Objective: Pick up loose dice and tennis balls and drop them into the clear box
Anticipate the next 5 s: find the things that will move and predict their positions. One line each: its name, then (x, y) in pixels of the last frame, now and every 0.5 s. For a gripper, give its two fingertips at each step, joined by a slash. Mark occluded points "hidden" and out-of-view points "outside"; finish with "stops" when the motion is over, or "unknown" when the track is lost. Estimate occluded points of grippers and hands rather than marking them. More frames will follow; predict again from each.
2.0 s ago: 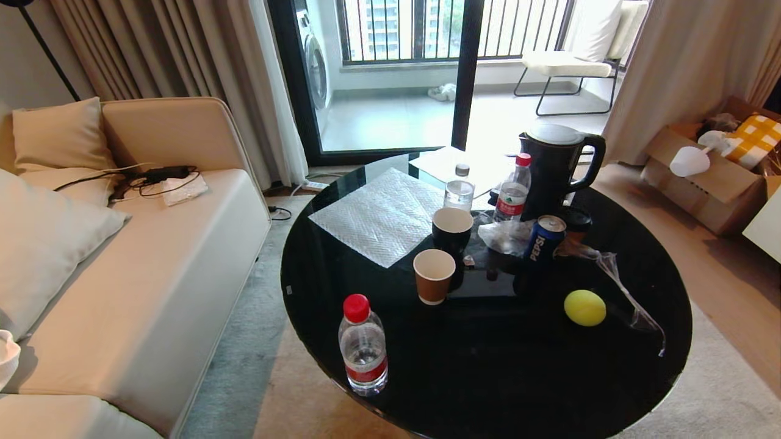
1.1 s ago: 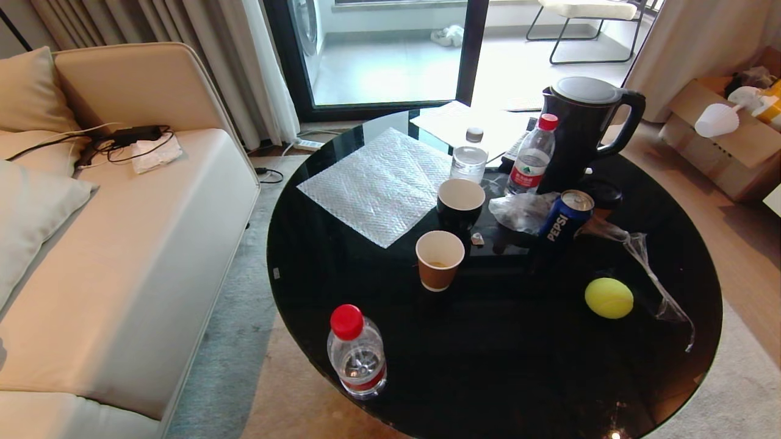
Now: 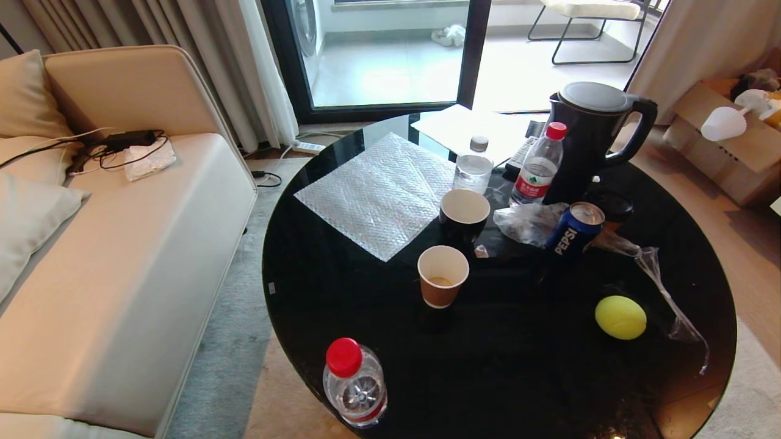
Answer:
yellow tennis ball: (620, 317) (620, 317) (628, 315) (643, 315) stops
robot's right gripper: outside outside outside outside outside outside (726, 326)/(727, 326) (660, 304)/(687, 302) (653, 317)/(707, 303) (624, 308)/(681, 292) (614, 317)/(672, 300)

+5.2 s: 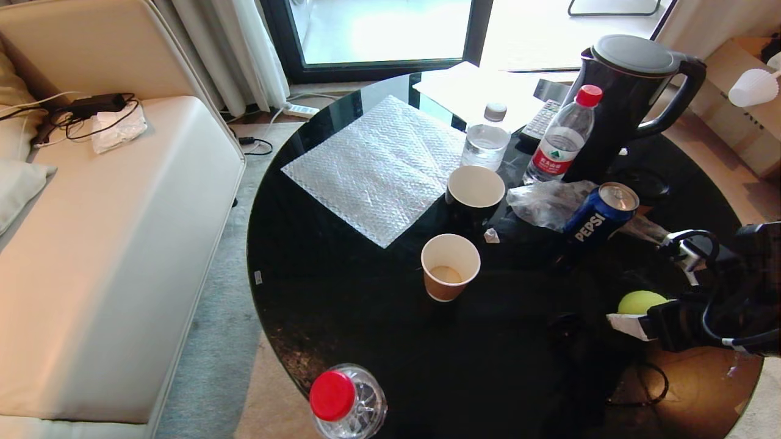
yellow tennis ball: (647, 315) (647, 315) (651, 316) (674, 331) (710, 354) (746, 377) (766, 401) hidden hidden hidden hidden
robot's right gripper: (611, 318)/(668, 300) (604, 312)/(661, 295) (617, 308)/(653, 297) (630, 315)/(663, 304) (674, 345)/(714, 333) (709, 361)/(755, 354) (716, 378)/(762, 369) (751, 431)/outside outside outside outside

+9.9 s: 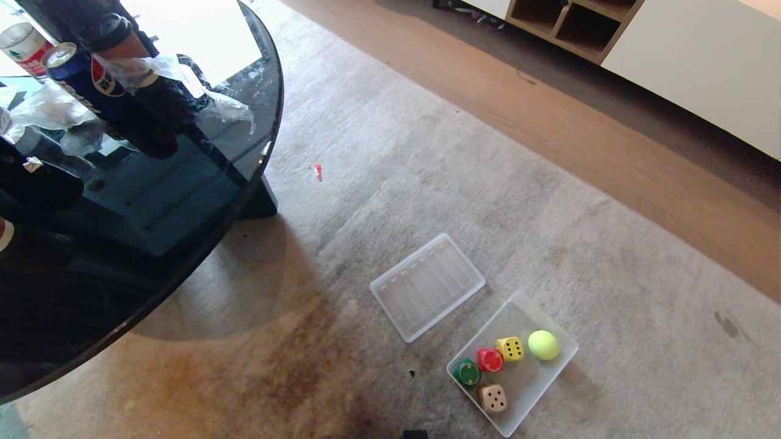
robot's right gripper: outside outside outside outside outside outside outside outside outside outside (707, 339)/(746, 347)

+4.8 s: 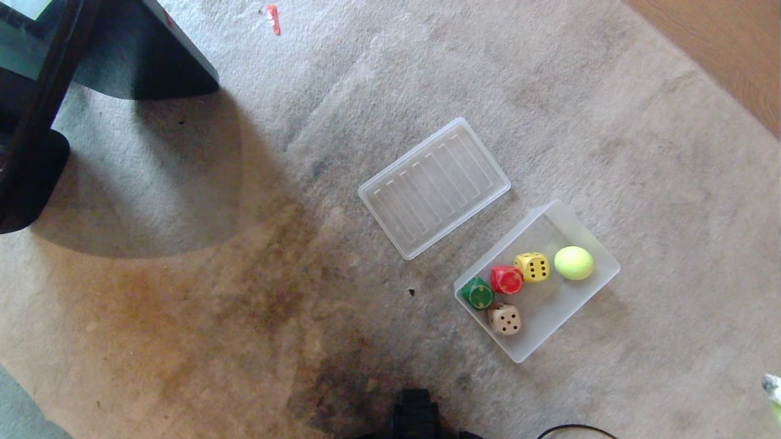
yellow tennis ball: (780, 415) (667, 319) (589, 268) (563, 245) (557, 239) (551, 233) (550, 233) (550, 233) (550, 233) (548, 235) (542, 242)
robot's right gripper: (768, 378)/outside (628, 302)/(661, 312) (570, 240)/(594, 249) (560, 234)/(593, 246) (568, 236)/(609, 252) (641, 266)/(661, 270) (767, 429)/(769, 429) outside stops

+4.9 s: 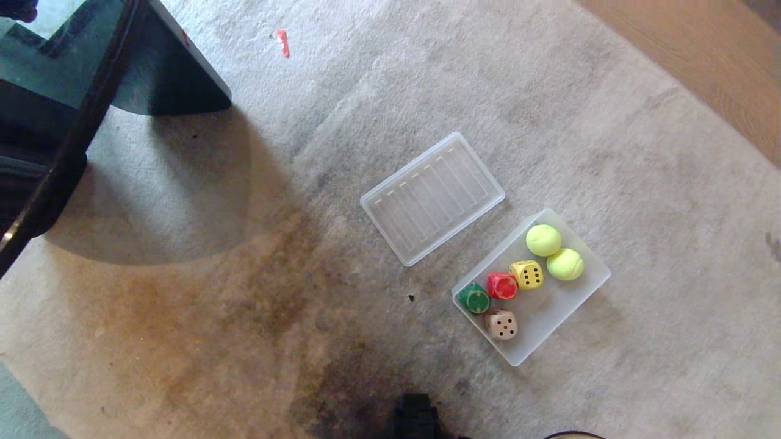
yellow tennis ball: (543, 240) (532, 253) (524, 268) (517, 282) (511, 297) (507, 313) (504, 329) (501, 346) (500, 362) (499, 374) (499, 381)

